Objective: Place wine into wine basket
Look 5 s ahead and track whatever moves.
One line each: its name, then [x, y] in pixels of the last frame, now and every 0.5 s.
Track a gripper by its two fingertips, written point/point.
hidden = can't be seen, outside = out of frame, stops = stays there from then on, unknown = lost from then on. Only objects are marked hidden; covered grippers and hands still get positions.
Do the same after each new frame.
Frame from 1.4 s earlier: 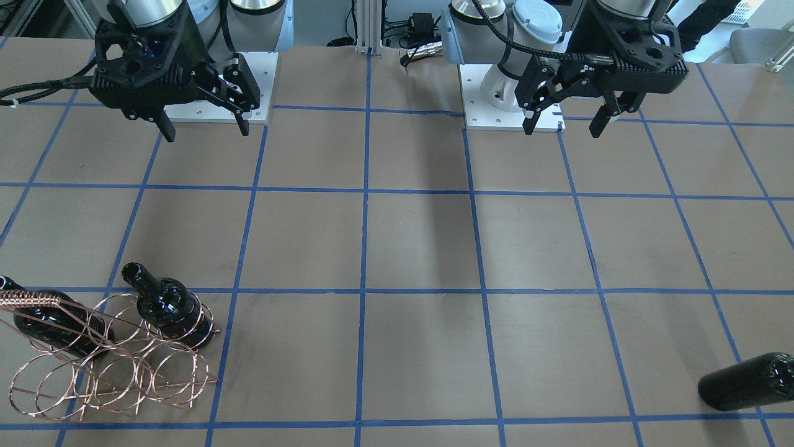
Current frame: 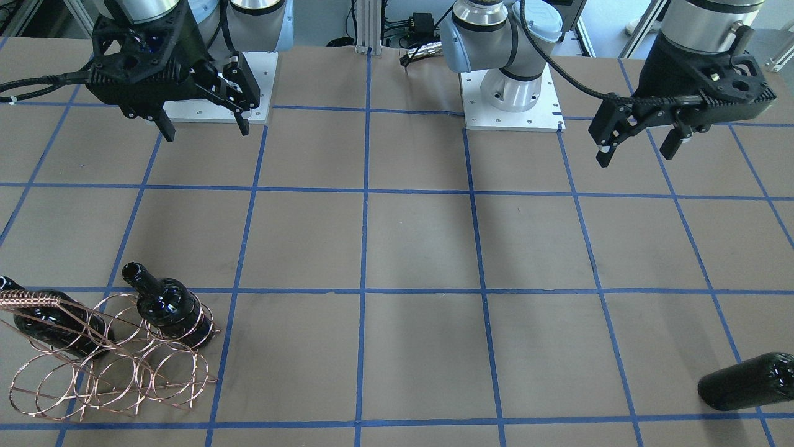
robot's left gripper: [663, 156]/[605, 164] [742, 191]/[682, 197] outside/[736, 237] outside/[764, 285] outside/[775, 310] outside/[783, 328] outside outside/[787, 348] outside outside outside

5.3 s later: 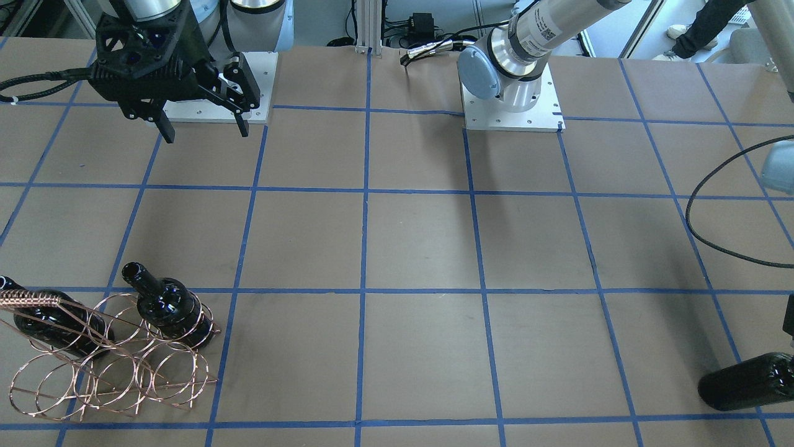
dark wine bottle: [756, 380] [757, 380] [758, 380] [746, 374] [721, 362] [682, 334] [629, 292] [581, 275] [533, 263] [487, 251] [482, 252]
robot's left gripper: outside outside outside outside [775, 369]/[752, 359] [709, 333]/[687, 322] [658, 292]/[637, 279] [574, 265]/[558, 249] [515, 245]/[504, 228] [501, 248]/[492, 231] [491, 249]/[483, 232]

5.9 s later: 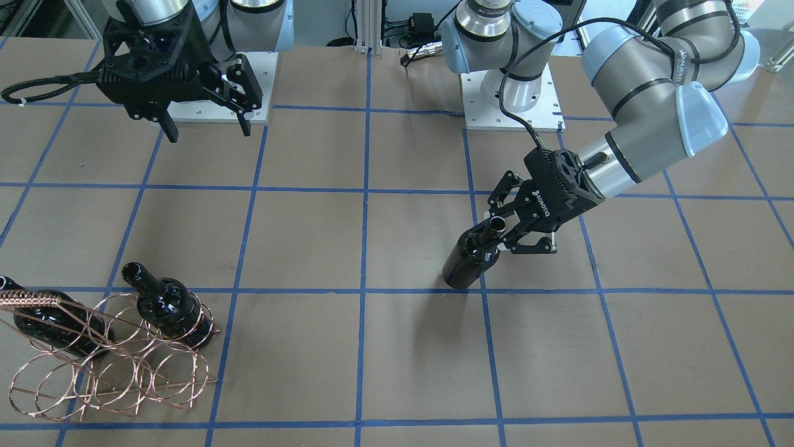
robot's left gripper: [482, 248]/[475, 231] [482, 250]/[475, 233] [483, 253]/[475, 236] [482, 253]/[475, 236] [483, 253]/[475, 236] [483, 253]/[473, 232] [488, 258]/[470, 221] [494, 260]/[469, 216] [493, 252]/[465, 208] [512, 235]/[478, 196] [573, 199]/[528, 171]

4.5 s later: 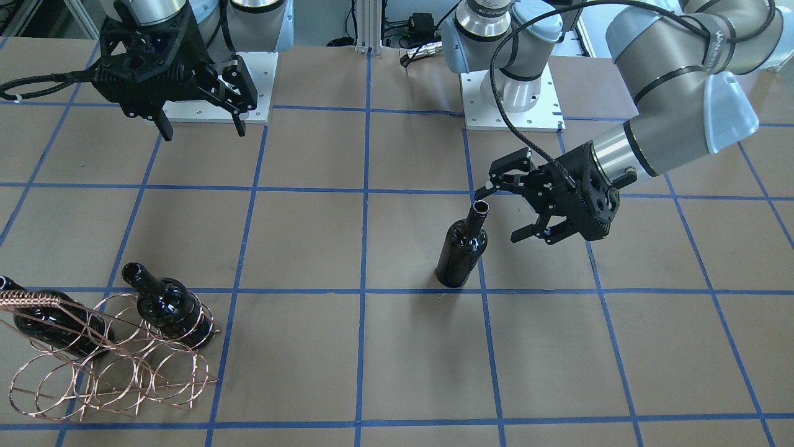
robot's left gripper: [510, 236]/[477, 198] [569, 202]/[524, 174] [633, 130]/[576, 120] [702, 127]/[644, 129] [730, 138]/[675, 144] stops
robot's right gripper: [245, 134]/[178, 138] [246, 136]/[179, 140] [254, 144]/[187, 149] [351, 172]/[286, 176] [422, 177]/[361, 179] [466, 174]/[408, 176] [496, 181]/[438, 185] [511, 209]/[455, 212] [506, 219]/[454, 222] [500, 224]/[455, 227] [490, 228]/[463, 230]

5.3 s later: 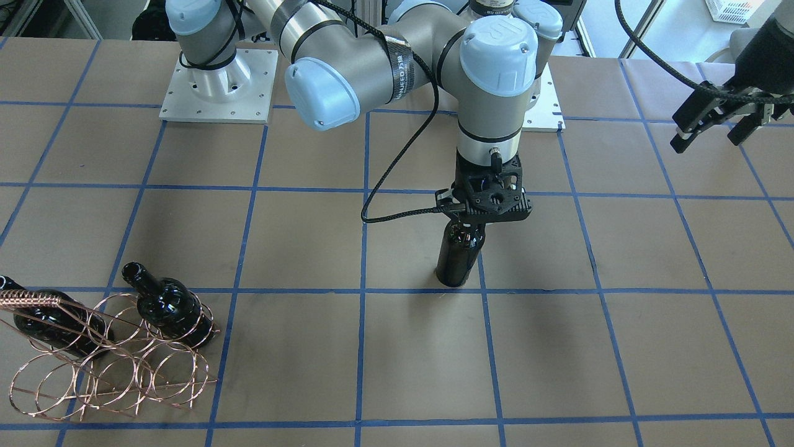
dark wine bottle: [463, 248] [463, 248] [463, 248] [464, 248] [466, 247] [460, 242] [434, 223] [387, 207] [324, 194] [256, 181] [177, 170]
robot's left gripper: [730, 142]/[677, 149] [729, 142]/[677, 150] [729, 142]/[677, 150] [729, 143]/[676, 150] [729, 143]/[676, 150] [726, 144]/[674, 151] [726, 144]/[674, 152] [725, 144]/[674, 151] [725, 144]/[673, 151] [724, 144]/[673, 151] [712, 141]/[661, 150]
robot's right gripper: [483, 229]/[470, 230] [478, 229]/[478, 229] [494, 226]/[466, 229] [497, 222]/[458, 226] [494, 220]/[460, 223] [487, 221]/[468, 223] [467, 202]/[447, 205] [404, 170]/[383, 173] [352, 162]/[330, 165] [262, 132]/[237, 135] [172, 108]/[144, 112]

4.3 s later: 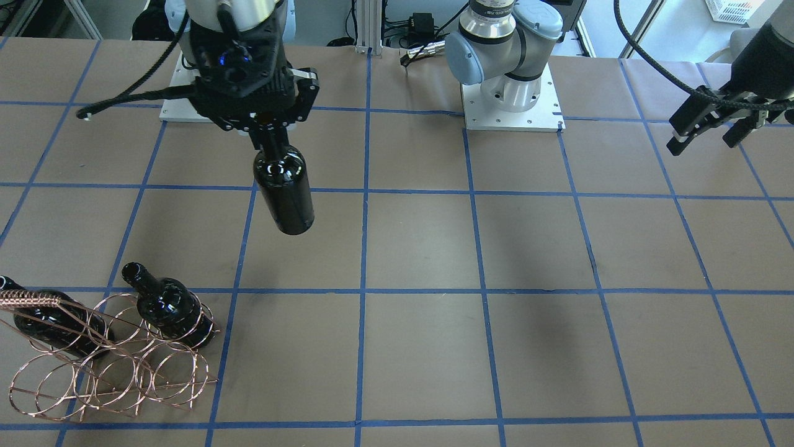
dark wine bottle: [283, 185] [203, 174] [124, 162] [78, 173] [67, 206] [56, 239] [61, 268] [71, 289] [73, 298] [75, 306] [79, 299]
robot's left gripper: [725, 144]/[673, 151] [721, 142]/[670, 150] [675, 134]/[619, 140] [597, 131]/[533, 128] [587, 146]/[520, 142] [583, 153]/[517, 149] [578, 156]/[514, 153] stops
robot's right gripper: [295, 142]/[270, 145] [203, 113]/[176, 116] [117, 102]/[87, 107] [35, 99]/[3, 105] [18, 143]/outside [19, 190]/outside [43, 228]/[12, 237] [44, 250]/[13, 260] [47, 268]/[16, 277] [55, 268]/[26, 278] [57, 251]/[29, 261]

